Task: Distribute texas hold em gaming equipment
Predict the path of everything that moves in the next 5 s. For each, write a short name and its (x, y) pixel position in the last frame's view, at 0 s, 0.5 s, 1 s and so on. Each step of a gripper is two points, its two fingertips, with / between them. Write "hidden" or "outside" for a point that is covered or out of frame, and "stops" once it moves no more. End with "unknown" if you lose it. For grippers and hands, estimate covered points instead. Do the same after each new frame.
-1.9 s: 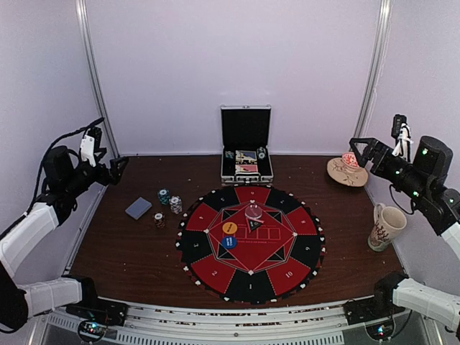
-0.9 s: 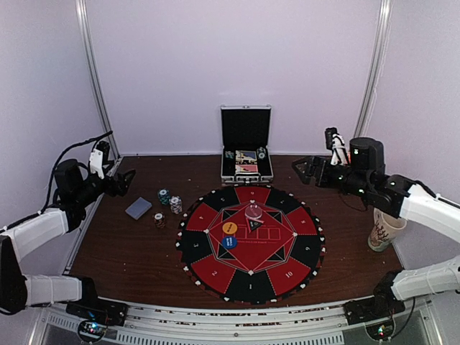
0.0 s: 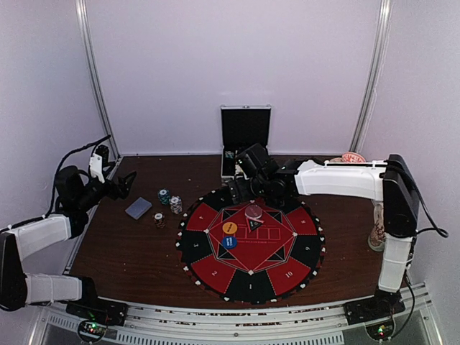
clear round dealer button: (254, 211) (254, 211) (254, 211) (254, 212) (258, 213) (271, 215) hidden hidden hidden hidden hidden
robot's right gripper: (234, 190)/(261, 181) (244, 201)/(266, 195) (242, 211)/(262, 205) (243, 211)/(261, 205) (245, 212)/(261, 207) (261, 212)/(277, 208) (279, 226)/(295, 221) (272, 245)/(287, 237) (272, 250)/(286, 241) (272, 257)/(287, 246) (260, 249)/(283, 233)

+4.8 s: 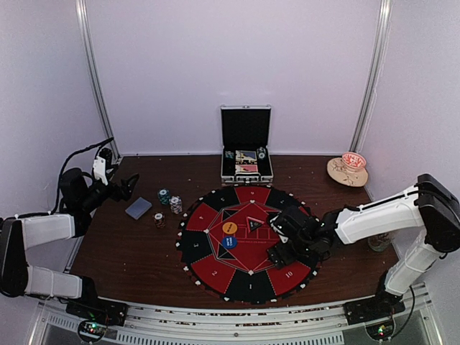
clear round dealer button: hidden (282, 252) (282, 252) (282, 252) (282, 252) (282, 252) hidden hidden hidden hidden (278, 209)
robot's right gripper: (268, 258)/(290, 242) (233, 229)/(259, 214) (221, 229)/(244, 215) (223, 228)/(243, 217) (221, 231)/(240, 221) (244, 225)/(268, 214) (269, 253)/(293, 240) (272, 256)/(291, 246) (272, 250)/(287, 243) (269, 206)/(284, 202) (272, 208)/(287, 205)

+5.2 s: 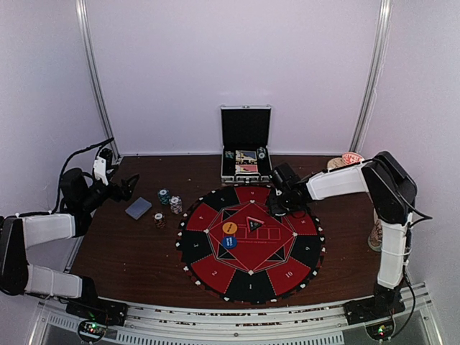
robot's right gripper: (271, 207)/(285, 205) (265, 208)/(287, 203) (229, 216)/(253, 206) (219, 228)/(240, 217) (219, 233)/(237, 222) (222, 231)/(234, 224) (223, 230)/(234, 224) (231, 224)/(244, 218) (270, 247)/(282, 241) (268, 255)/(281, 250) (269, 257)/(283, 252)

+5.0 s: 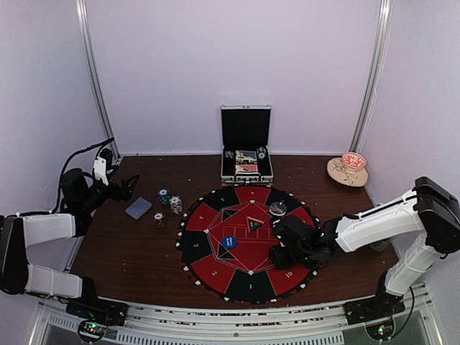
robot's right gripper: (270, 257)/(283, 252) (254, 244)/(267, 239) (218, 221)/(232, 215) (218, 225)/(237, 216) (221, 235)/(240, 226) (222, 234)/(240, 227) (224, 234)/(238, 229) (222, 222)/(235, 218) (223, 211)/(236, 207) (221, 212)/(234, 208) (221, 217)/(242, 209)

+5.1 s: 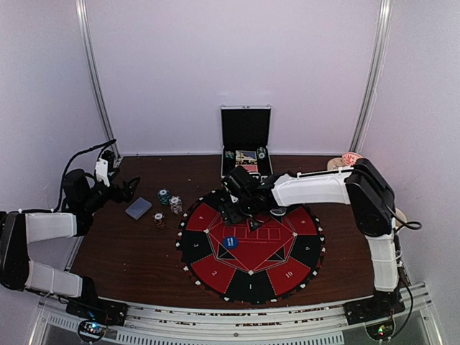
blue small blind button: (230, 242) hidden hidden hidden hidden hidden hidden hidden hidden (286, 249) (286, 249)
robot's right gripper: (223, 218)/(244, 208) (220, 250)/(239, 235) (219, 247)/(235, 235) (224, 244)/(235, 237) (234, 246)/(246, 239) (265, 248)/(277, 241) (275, 249)/(288, 243) (278, 249)/(291, 243) (270, 242)/(292, 232) (240, 219)/(260, 212) (243, 220)/(257, 217)

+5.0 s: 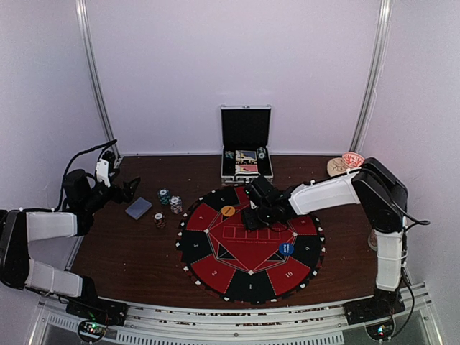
robot's left gripper: (119, 170)/(139, 179) (119, 170)/(139, 179) (119, 170)/(139, 179) (119, 170)/(139, 179) (131, 172)/(147, 185) (149, 181)/(161, 197) (162, 176)/(174, 190) (168, 193)/(177, 205) (171, 195)/(179, 206) (173, 195)/(180, 205) (173, 199)/(179, 207)
robot's right gripper: (242, 221)/(257, 218) (235, 241)/(245, 237) (210, 275)/(224, 266) (207, 232)/(237, 216) (237, 212)/(265, 198) (249, 213)/(278, 201) (255, 217)/(282, 203) (258, 214)/(286, 202) stops

